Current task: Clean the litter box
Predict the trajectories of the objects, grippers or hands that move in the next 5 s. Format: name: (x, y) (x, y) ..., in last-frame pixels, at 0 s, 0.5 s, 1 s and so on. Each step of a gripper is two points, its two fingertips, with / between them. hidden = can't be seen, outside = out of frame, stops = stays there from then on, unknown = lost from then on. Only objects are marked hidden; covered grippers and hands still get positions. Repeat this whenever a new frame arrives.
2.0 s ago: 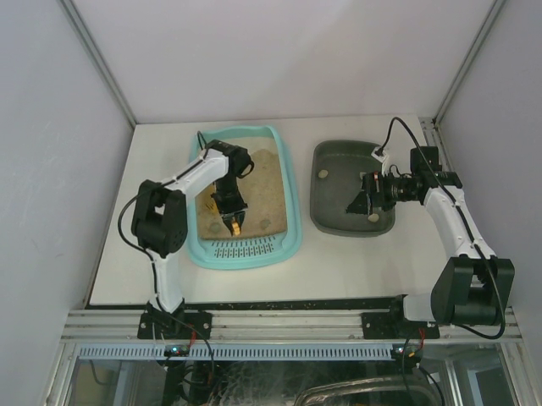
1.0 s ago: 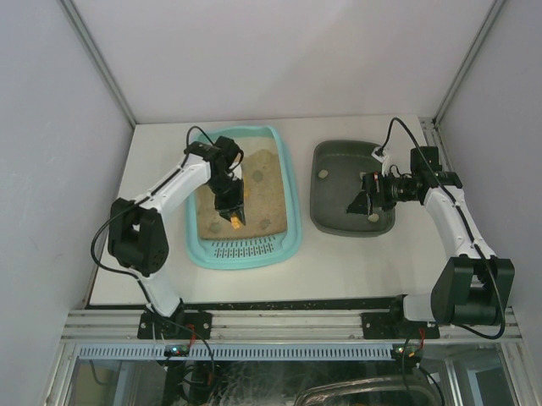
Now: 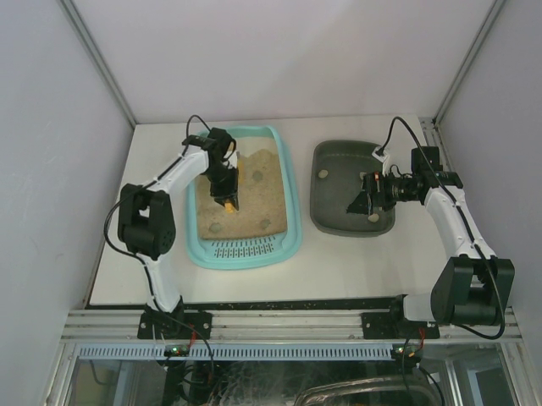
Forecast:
orange slotted litter scoop: (229, 176) (235, 175) (248, 177) (263, 179) (266, 185) (249, 192) (222, 184) (217, 175) (234, 181) (239, 179) (241, 181)
grey-green litter clump: (257, 176) (257, 176) (261, 175) (272, 171) (270, 173) (256, 182) (226, 179) (214, 175) (228, 177) (245, 159) (247, 173)
robot's left gripper: (234, 209)/(238, 209) (236, 210)/(240, 210) (244, 215)/(248, 215) (267, 213)/(270, 213) (270, 225)/(273, 224) (255, 232)/(258, 231) (256, 219)/(256, 219) (255, 210)/(254, 209) (266, 217)/(266, 215) (262, 219)/(262, 218) (260, 223)/(259, 222)

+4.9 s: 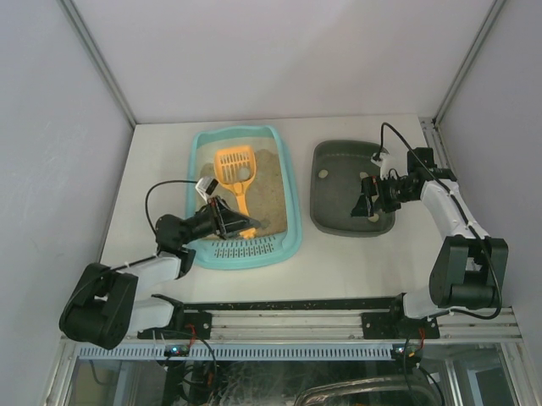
orange slotted litter scoop: (238, 182) (266, 174) (298, 176) (336, 193) (333, 188) (343, 189) (192, 107) (131, 139) (123, 144) (119, 146) (114, 148)
teal litter box with sand: (243, 198) (243, 198) (243, 198) (243, 198) (243, 198) (243, 198) (243, 198) (243, 198) (243, 198) (242, 198) (230, 209)
grey-green litter clump: (243, 173) (273, 171) (292, 169) hidden hidden hidden hidden hidden (376, 185) stops
grey-green litter clump: hidden hidden (215, 228) hidden hidden hidden (215, 228) (215, 228) (215, 228) (214, 227) (201, 230)
robot's left gripper: (260, 222)/(258, 222) (275, 212)/(277, 211) (303, 214)/(306, 213) (320, 228)/(324, 230) (308, 222)/(311, 224) (308, 218)/(311, 221) (190, 161)/(195, 161) (162, 186)/(166, 184) (161, 188)/(166, 186) (158, 189)/(163, 187) (153, 190)/(158, 188)
robot's right gripper: (352, 214)/(371, 209) (353, 214)/(371, 209) (377, 199)/(398, 195) (378, 197)/(401, 193) (376, 198)/(399, 193) (373, 199)/(395, 195) (339, 201)/(357, 185) (302, 202)/(285, 174) (300, 223)/(271, 213) (296, 225)/(288, 223) (270, 251)/(263, 249)

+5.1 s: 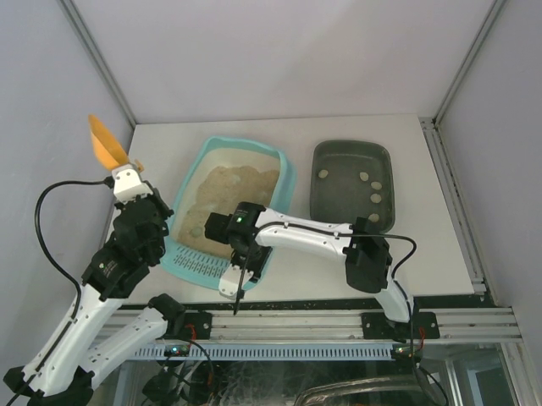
orange slotted litter scoop: (112, 148) (140, 144) (139, 143) (146, 137) (203, 155) (200, 200) (209, 212) (207, 230) (205, 231) (215, 215) (232, 189)
robot's left gripper: (151, 190)/(156, 188) (165, 189)/(170, 188) (162, 189)/(167, 187) (160, 193)/(165, 191) (217, 182)/(221, 180) (222, 235)/(226, 232) (235, 233)/(239, 230) (232, 252)/(235, 248) (226, 256)/(230, 253) (239, 233)/(242, 230) (259, 206)/(262, 203)
robot's right gripper: (262, 262)/(255, 259) (261, 277)/(249, 270) (265, 276)/(236, 259) (276, 216)/(260, 185) (320, 192)/(316, 160) (336, 174)/(341, 158) (323, 186)/(327, 172) (318, 199)/(322, 184) (317, 201)/(322, 187) (315, 200)/(321, 185) (309, 193)/(316, 176)

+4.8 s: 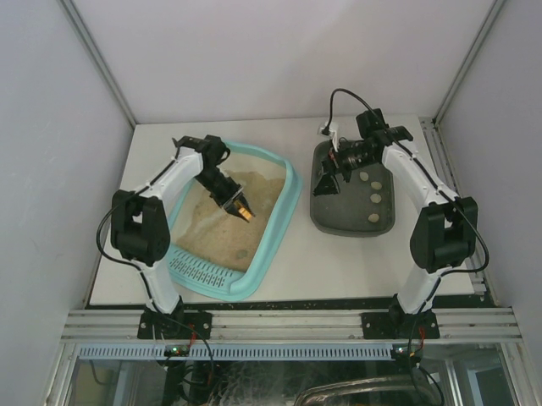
orange slotted litter scoop: (227, 195) (239, 181) (243, 185) (247, 192) (253, 189) (259, 188) (262, 189) (256, 189) (254, 190) (259, 187) (265, 183)
grey-green litter clump: hidden (262, 179) (263, 180) (264, 180) (264, 180) (269, 179) (274, 180) (276, 181) (275, 180) (276, 180) hidden
robot's left gripper: (251, 221)/(254, 217) (259, 205)/(262, 201) (257, 203)/(261, 200) (258, 218)/(261, 215) (262, 217)/(264, 215) (267, 217)/(269, 214) (271, 218)/(273, 216) (263, 226)/(265, 224) (258, 228)/(260, 226) (262, 221)/(265, 220) (266, 217)/(269, 215)
robot's right gripper: (312, 194)/(318, 178) (307, 187)/(314, 169) (308, 187)/(316, 172) (313, 182)/(322, 169) (311, 177)/(322, 165) (311, 179)/(322, 167) (305, 190)/(315, 175) (300, 196)/(309, 178) (296, 192)/(305, 173) (292, 175)/(303, 157) (281, 173)/(295, 159)

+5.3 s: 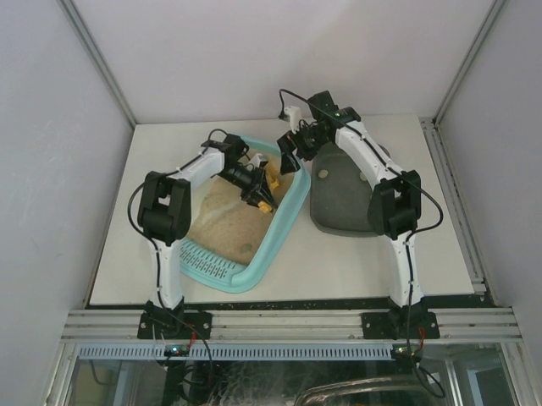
orange slotted litter scoop: (268, 181) (272, 181) (272, 181) (263, 184) (253, 187) (223, 175) (220, 172) (220, 171) (256, 159) (314, 140) (325, 159)
grey-green litter clump: hidden hidden hidden hidden (263, 178) (229, 162) (222, 166) (219, 167) (257, 158) (322, 143) hidden
robot's left gripper: (275, 211)/(277, 208) (281, 209)/(283, 207) (276, 217)/(278, 216) (263, 228)/(265, 226) (256, 230)/(258, 229) (242, 215)/(243, 214) (245, 215)/(244, 215) (245, 213)/(246, 212) (250, 210)/(251, 208) (308, 185)/(310, 184) (308, 198)/(312, 200)
robot's right gripper: (281, 173)/(295, 160) (281, 174)/(294, 160) (282, 177)/(295, 163) (283, 181)/(296, 165) (292, 170)/(306, 157) (295, 183)/(309, 163) (311, 184)/(324, 164) (311, 174)/(325, 154) (317, 172)/(332, 154) (350, 150)/(367, 143) (367, 157)/(385, 157)

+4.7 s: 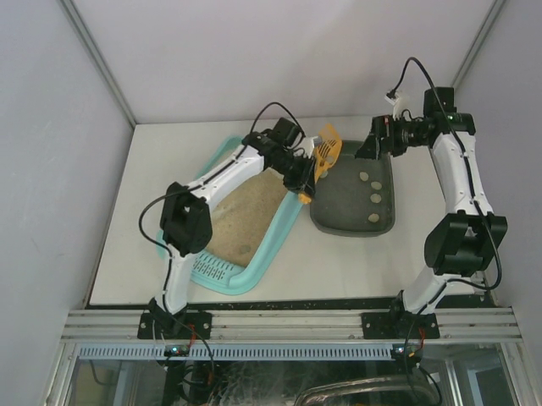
orange slotted litter scoop: (323, 156) (326, 161) (325, 165) (324, 170) (272, 196) (244, 211) (224, 206) (215, 201) (216, 202) (215, 203) (215, 207)
robot's left gripper: (313, 198)/(316, 199) (307, 199)/(310, 201) (310, 216)/(313, 219) (302, 211)/(305, 214) (251, 223)/(256, 224) (243, 259)/(247, 257) (240, 235)/(243, 233) (236, 231)/(238, 228) (235, 233)/(238, 230) (233, 237)/(236, 234) (232, 238)/(235, 235)
robot's right gripper: (355, 156)/(373, 152) (372, 155)/(392, 155) (370, 166)/(390, 169) (372, 154)/(391, 155) (340, 147)/(357, 144) (299, 173)/(315, 159) (298, 172)/(306, 149) (308, 202)/(288, 175) (295, 215)/(277, 197) (278, 220)/(274, 215) (270, 225)/(267, 221)

